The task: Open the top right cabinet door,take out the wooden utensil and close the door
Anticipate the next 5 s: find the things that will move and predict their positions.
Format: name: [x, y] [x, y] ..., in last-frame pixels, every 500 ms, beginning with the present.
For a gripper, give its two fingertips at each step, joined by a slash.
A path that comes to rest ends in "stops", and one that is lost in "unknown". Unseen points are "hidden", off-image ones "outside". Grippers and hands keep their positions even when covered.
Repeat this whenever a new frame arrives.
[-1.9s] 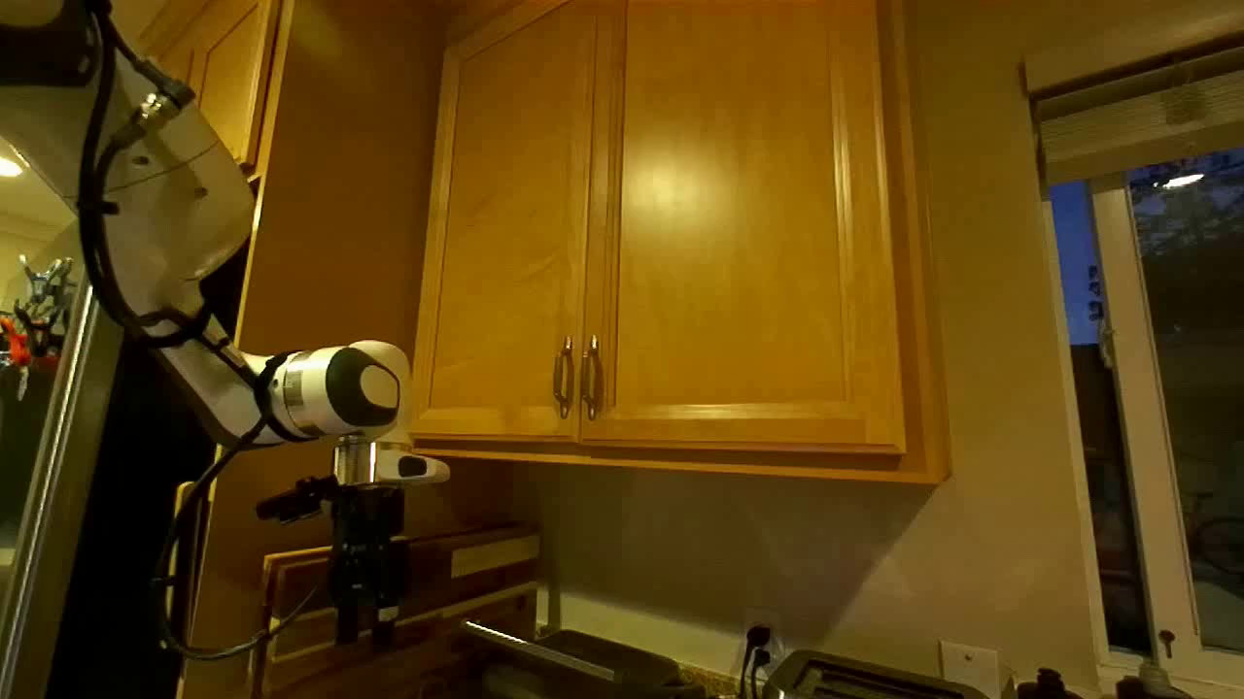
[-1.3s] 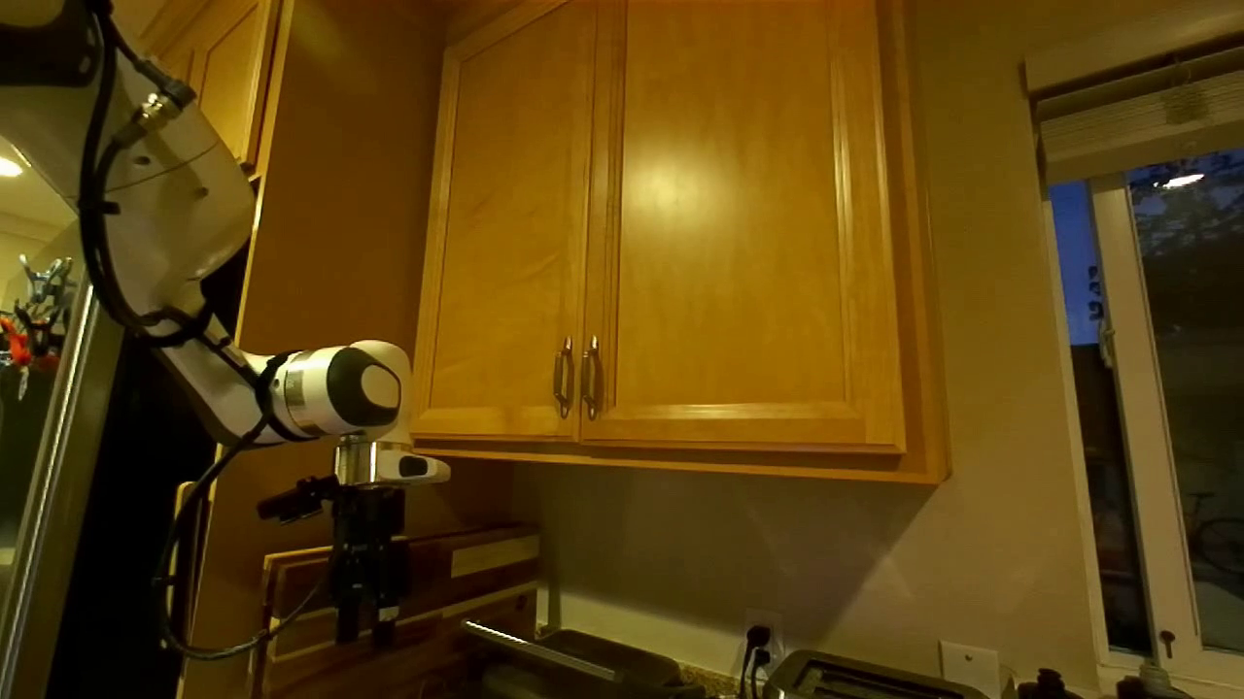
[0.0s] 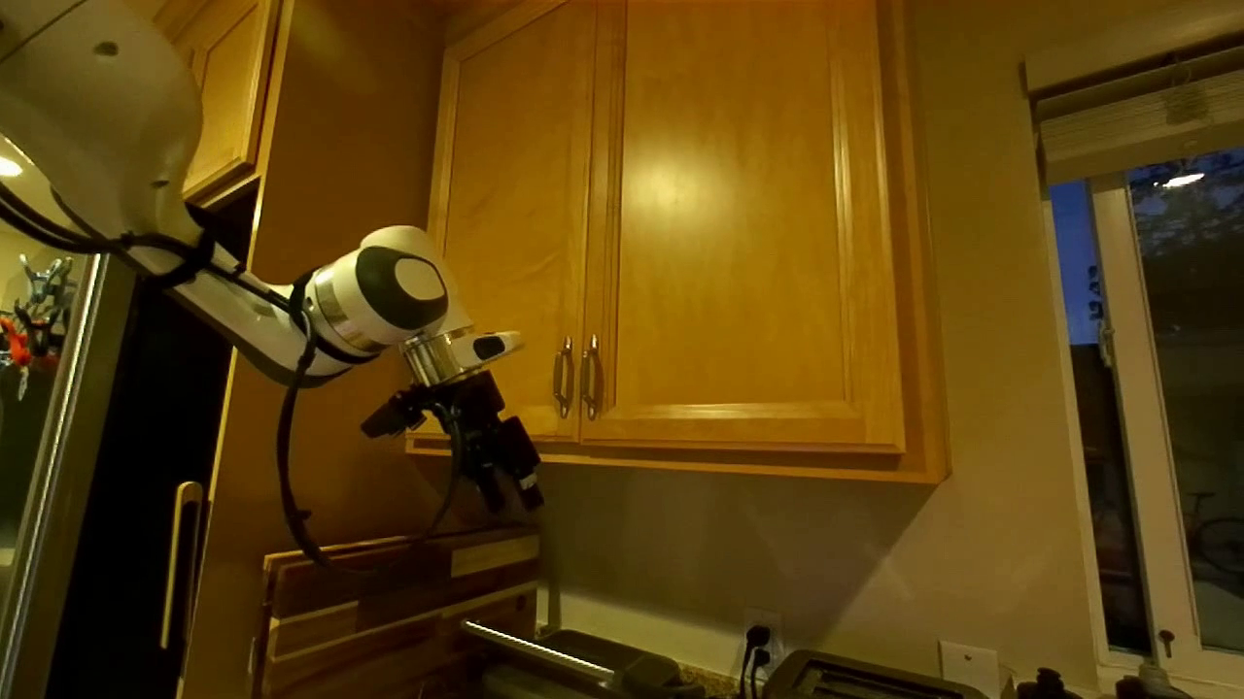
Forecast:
gripper: [534, 506]/[499, 508] [529, 504]/[495, 506] [559, 455]/[523, 451] [583, 413]/[545, 406] [593, 384]/[553, 378] [604, 384]/[564, 379] [608, 384]/[579, 382] [593, 384]/[585, 383] [593, 385]/[585, 385] [577, 381]/[568, 381] [568, 379]/[559, 379]

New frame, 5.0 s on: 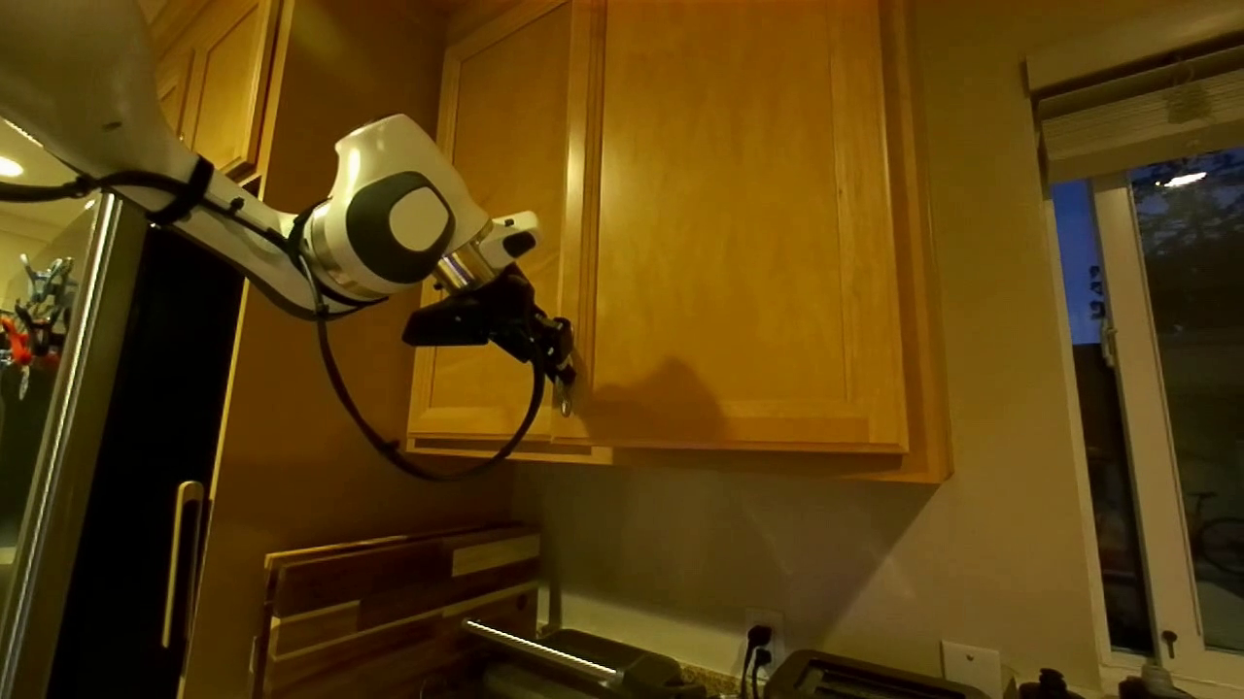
gripper: [568, 379]/[559, 379] [569, 379]/[560, 379] [569, 379]/[560, 379] [574, 379]/[562, 379] [576, 375]/[574, 375] [583, 382]/[564, 381] [601, 373]/[562, 372] [599, 376]/[564, 376] [599, 383]/[584, 384] [593, 384]/[584, 384] [577, 379]/[568, 379]

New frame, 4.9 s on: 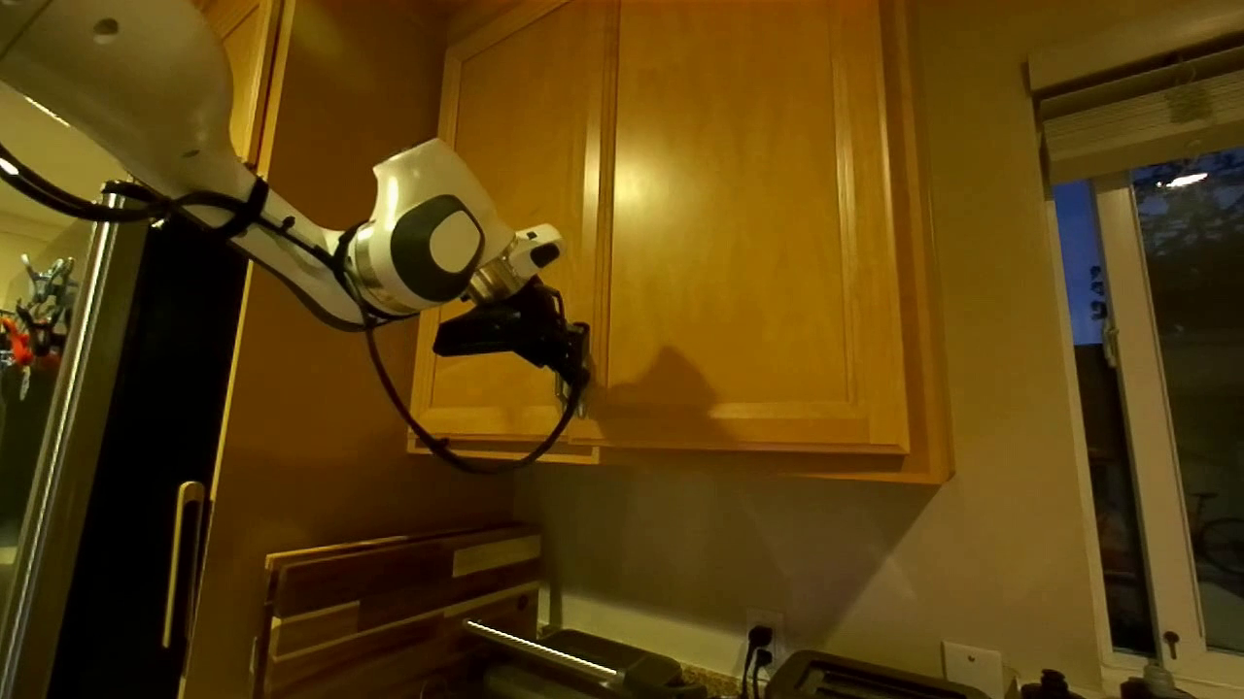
wooden cabinet door with metal handle: [737, 217] [731, 217] [726, 217] [721, 217] [721, 217] [720, 217] [712, 217] stops
gripper: [584, 381]/[575, 381] [555, 371]/[547, 371] [554, 371]/[545, 371] [554, 371]/[545, 371] [554, 371]/[546, 371] [551, 368]/[544, 369] [541, 361]/[535, 363] [544, 355]/[537, 358] [540, 351]/[534, 354] [544, 346]/[528, 354] [509, 330]/[475, 347]

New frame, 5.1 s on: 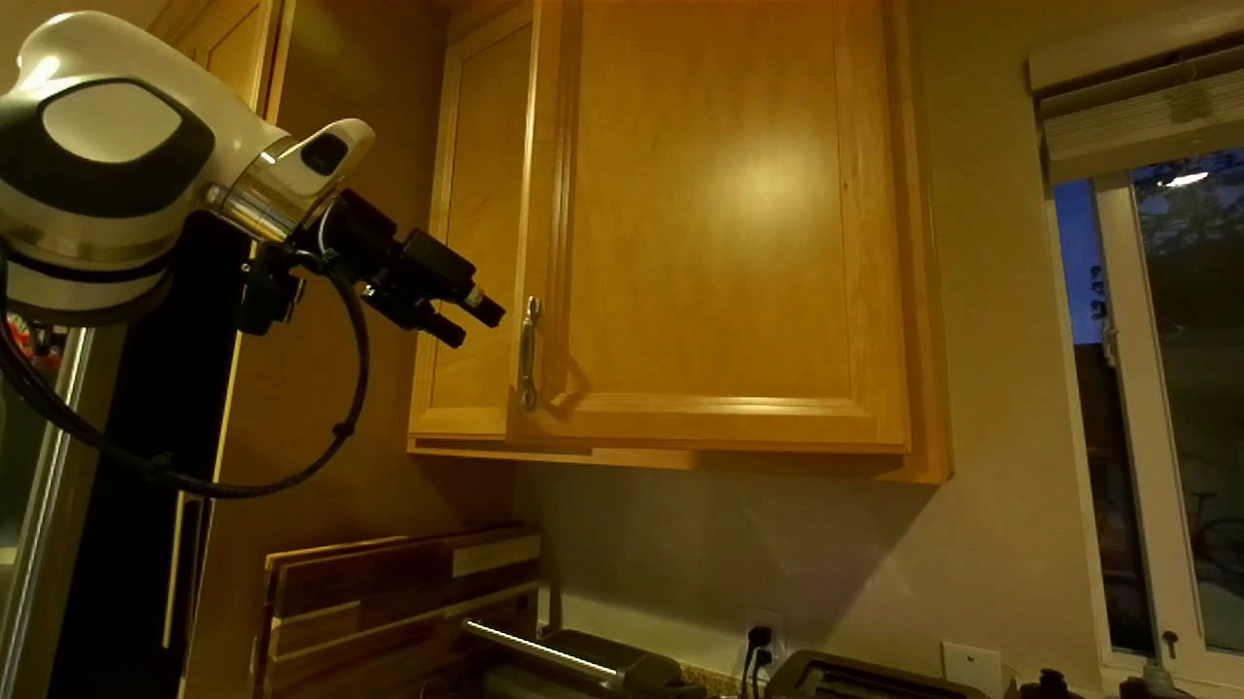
gripper: [496, 319]/[461, 339] [508, 302]/[483, 325] [542, 318]/[519, 337] [549, 305]/[536, 332] [551, 304]/[541, 333] [544, 297]/[538, 331] [535, 292]/[532, 332] [522, 283]/[527, 329] [505, 258]/[509, 306] [508, 219]/[506, 267] [534, 269]/[518, 302]

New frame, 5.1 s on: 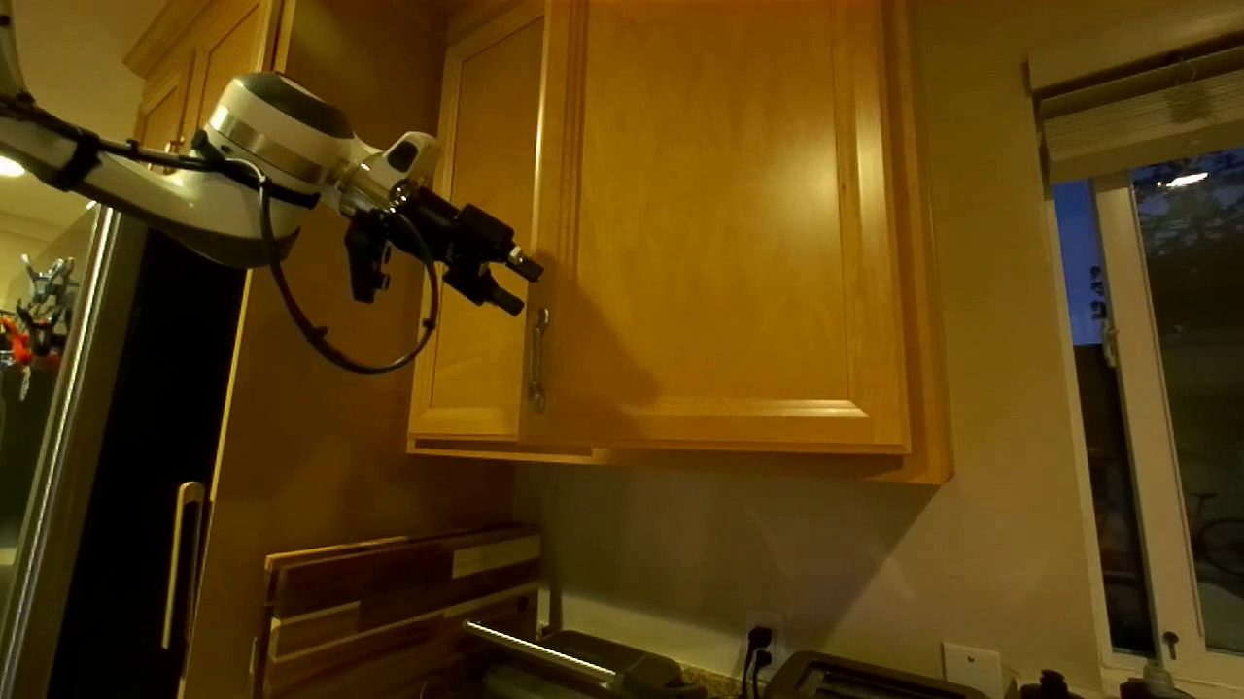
wooden cabinet door with metal handle: [713, 217] [716, 217] [717, 217] [713, 217] [707, 217] [700, 217] [711, 217] [771, 220] [907, 226] [1047, 229] [1051, 229]
gripper: [537, 275]/[520, 307] [553, 306]/[532, 333] [578, 297]/[562, 329] [572, 281]/[563, 319] [552, 260]/[553, 303] [535, 234]/[549, 284] [505, 210]/[551, 275] [454, 203]/[503, 269] [492, 291]/[493, 319] [546, 402]/[515, 406] [573, 429]/[531, 435]

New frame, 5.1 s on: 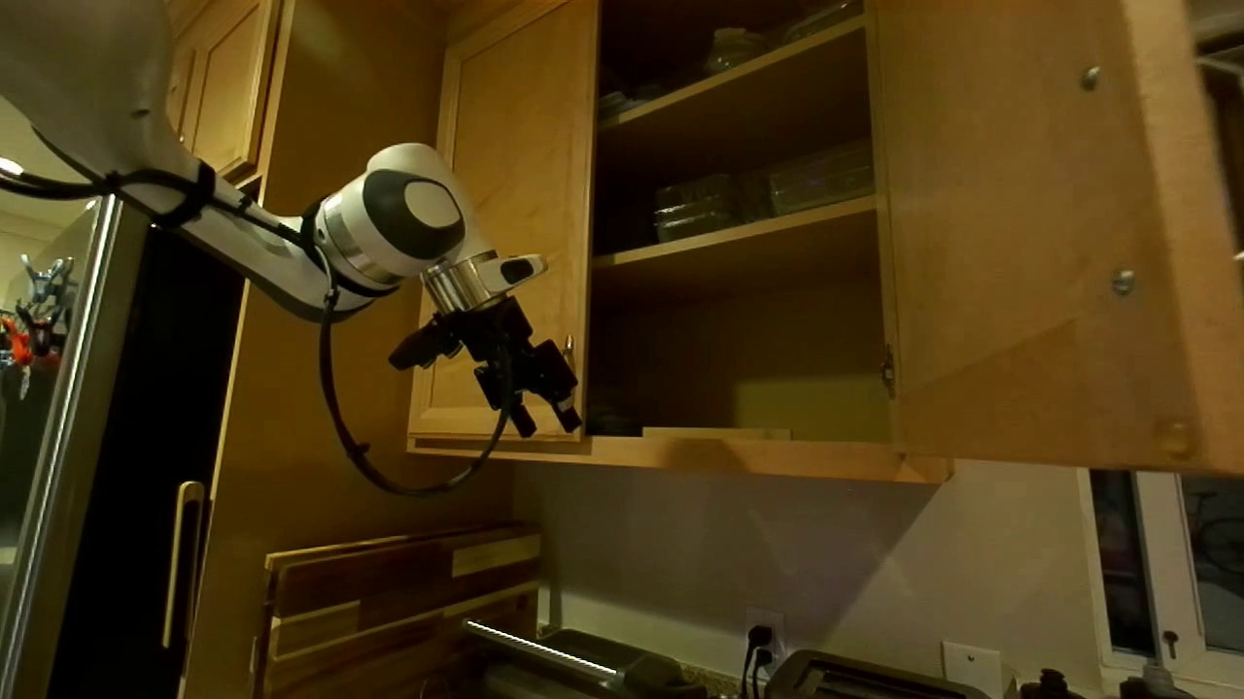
wooden cabinet door with metal handle: [1052, 229] [1016, 229] [1038, 229] [1046, 229] stops
gripper: [572, 428]/[531, 434] [586, 423]/[542, 430] [648, 398]/[590, 412] [682, 389]/[625, 411] [686, 386]/[629, 409] [709, 385]/[653, 415] [700, 384]/[651, 414] [686, 408]/[642, 433] [674, 418]/[633, 439] [666, 421]/[626, 439] [666, 430]/[627, 445]

